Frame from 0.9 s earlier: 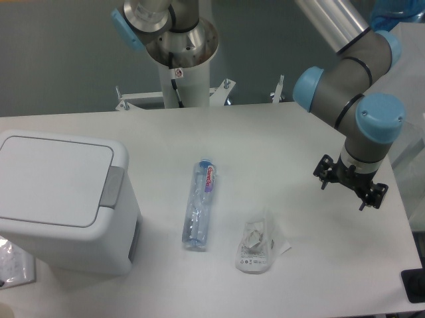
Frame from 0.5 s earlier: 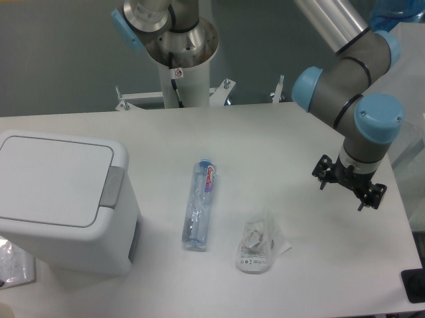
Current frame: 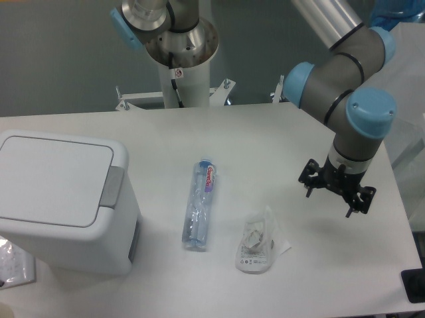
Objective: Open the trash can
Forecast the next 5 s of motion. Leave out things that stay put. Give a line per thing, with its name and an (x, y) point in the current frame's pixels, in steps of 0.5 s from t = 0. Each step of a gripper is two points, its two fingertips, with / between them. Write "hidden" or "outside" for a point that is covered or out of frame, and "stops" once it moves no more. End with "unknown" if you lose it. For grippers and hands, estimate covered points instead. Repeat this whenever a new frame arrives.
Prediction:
white trash can lid: (53, 181) (53, 181) (53, 181) (53, 181) (53, 181) (53, 181) (53, 181) (44, 174) (15, 155) (4, 153) (4, 156)
gripper: (349, 211)/(312, 193) (323, 227)/(282, 214) (271, 235)/(222, 225) (212, 223)/(161, 209) (178, 202)/(130, 186) (172, 204)/(123, 187) (161, 208)/(113, 191) (162, 209)/(115, 192) (162, 210)/(115, 192) (169, 210)/(120, 193) (312, 216)/(262, 205)

